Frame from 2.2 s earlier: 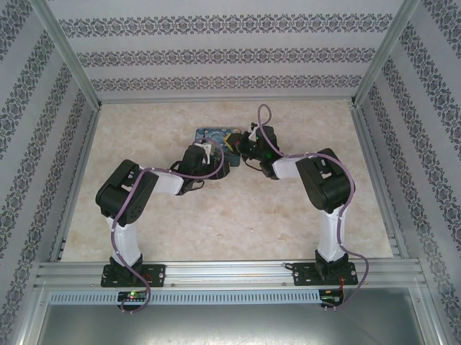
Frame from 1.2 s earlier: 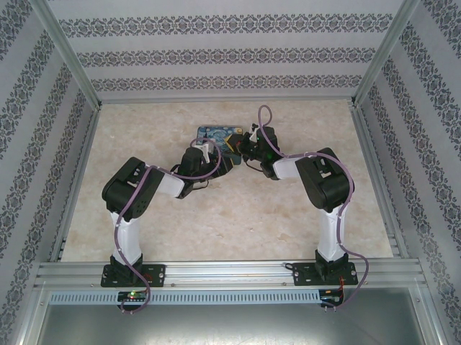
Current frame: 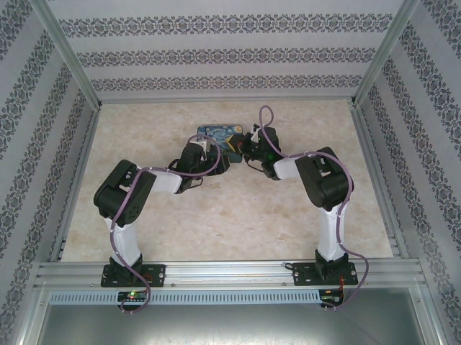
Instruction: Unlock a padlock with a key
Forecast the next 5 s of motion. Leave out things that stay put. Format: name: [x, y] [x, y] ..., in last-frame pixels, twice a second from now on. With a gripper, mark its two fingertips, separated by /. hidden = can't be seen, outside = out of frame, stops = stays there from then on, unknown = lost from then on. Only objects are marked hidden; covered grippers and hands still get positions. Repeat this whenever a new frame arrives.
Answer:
robot's left gripper: [212, 162]/[228, 160] [216, 159]/[231, 160] [218, 156]/[233, 158] [220, 156]/[234, 158] [226, 158]/[238, 157] [225, 159]/[235, 155] [226, 158]/[234, 153] [226, 158]/[232, 152] stops

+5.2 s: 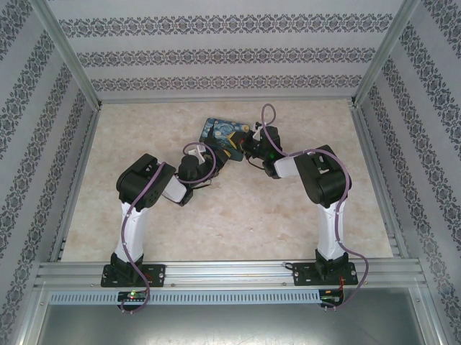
Starry Night patterned tin box: [225, 139] [225, 139] [225, 139] [225, 139] [225, 139] [225, 139] [218, 149] [221, 154] [224, 159] [227, 162] [227, 162]
robot's left gripper: [227, 160]/[230, 153] [226, 159]/[230, 153] [225, 157]/[229, 152] [225, 157]/[228, 154] [225, 157]/[227, 155] [226, 155]/[226, 155] [219, 167]/[219, 167] [217, 176]/[217, 176] [220, 179]/[220, 179] stops
robot's right gripper: [229, 136]/[229, 136] [229, 136]/[229, 136] [229, 136]/[229, 136] [229, 136]/[229, 136] [229, 136]/[229, 136] [230, 135]/[230, 135] [238, 142]/[238, 142] [235, 181]/[235, 181] [236, 193]/[236, 193] [233, 181]/[233, 181] [236, 178]/[236, 178]

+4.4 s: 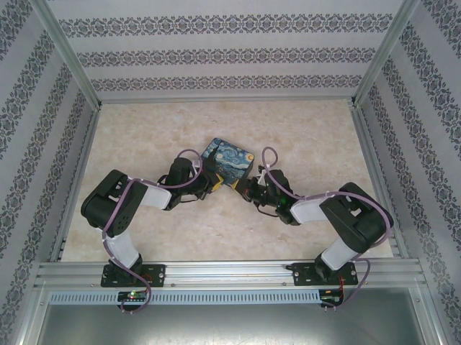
robot's left gripper: [223, 180]/[223, 180] [222, 178]/[223, 178] [224, 178]/[224, 178] [225, 176]/[225, 176] [225, 177]/[225, 177] [225, 177]/[225, 177] [225, 177]/[226, 177] [225, 177]/[225, 177] [222, 174]/[222, 173] [220, 172]/[220, 172] [217, 170]/[217, 170]
robot's right gripper: [233, 185]/[233, 185] [234, 177]/[234, 178] [232, 189]/[232, 189] [233, 191]/[233, 191] [232, 187]/[232, 187] [231, 185]/[231, 185] [231, 183]/[231, 183] [231, 182]/[231, 182] [228, 178]/[228, 178] [224, 176]/[224, 176] [222, 174]/[222, 174]

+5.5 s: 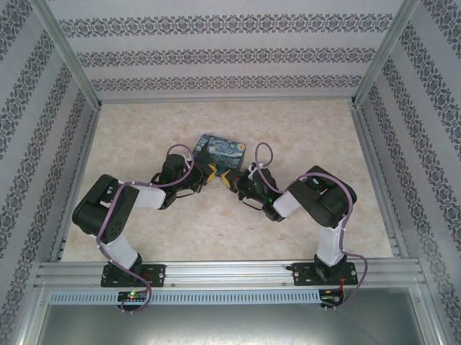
Starry Night patterned tin box: [218, 157] [216, 157] [215, 157] [213, 155] [208, 152] [208, 152] [209, 152] [205, 151] [205, 150] [202, 149] [201, 148]
small blue padlock: [218, 173] [217, 175] [216, 174] [216, 172] [213, 168] [212, 168] [212, 169] [210, 167] [211, 165] [209, 163] [207, 162]
robot's left gripper: [217, 171]/[217, 170] [215, 174]/[215, 174] [214, 174]/[214, 173] [214, 168]/[214, 167] [211, 164]/[211, 163] [211, 164]/[211, 164] [212, 167]/[212, 167] [209, 164]/[210, 164] [210, 162]/[211, 162] [210, 161]/[210, 160] [207, 158]/[207, 158]
robot's right gripper: [223, 173]/[223, 174] [221, 176]/[221, 176] [219, 176]/[219, 176] [220, 169]/[220, 169] [217, 164]/[217, 164] [217, 164]/[217, 164] [217, 167]/[217, 167] [213, 163]/[213, 163] [215, 161]/[215, 161] [215, 159]/[215, 159] [210, 156]/[210, 156]

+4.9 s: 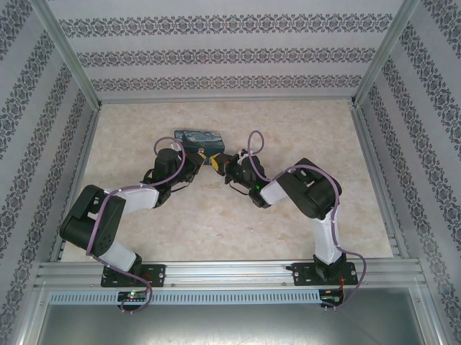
Starry Night patterned tin box: [200, 147] [205, 151] [209, 155] [216, 158] [222, 161] [225, 162] stops
small blue padlock: [207, 161] [209, 168] [211, 172] hidden hidden hidden hidden hidden hidden hidden hidden
robot's left gripper: [207, 158]/[207, 158] [209, 166]/[209, 166] [211, 171]/[211, 171] [217, 176]/[217, 175] [219, 178]/[219, 178] [221, 178]/[221, 178] [224, 174]/[224, 174] stops
robot's right gripper: [210, 156]/[210, 156] [211, 166]/[211, 166] [213, 171]/[213, 171] [213, 169]/[215, 180] [231, 175]/[233, 183] [226, 173]/[233, 175] [228, 185]/[238, 180] [230, 190]/[237, 186] [224, 185]/[230, 182] [228, 181]/[228, 181] [224, 180]/[235, 176]

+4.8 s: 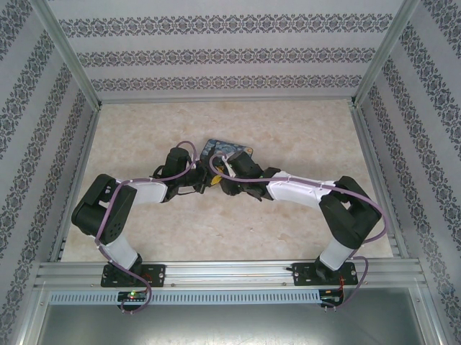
small blue padlock: hidden hidden hidden [220, 183] [224, 179] [227, 176] [227, 176] [227, 176] [227, 176] [227, 177] [231, 178]
robot's left gripper: [223, 174]/[223, 174] [222, 179]/[222, 178] [216, 190]/[223, 180] [205, 174]/[218, 160] [199, 171]/[216, 158] [199, 162]/[217, 150] [191, 156]/[212, 148] [190, 161]/[212, 154] [191, 162]/[212, 155] stops
robot's right gripper: [223, 182]/[230, 179] [227, 185]/[240, 184] [221, 183]/[234, 186] [218, 188]/[231, 191] [228, 162]/[239, 167] [233, 175]/[243, 178] [229, 180]/[237, 182] [224, 176]/[231, 178] [224, 176]/[227, 177] [230, 178]/[230, 178] [233, 178]/[233, 178]

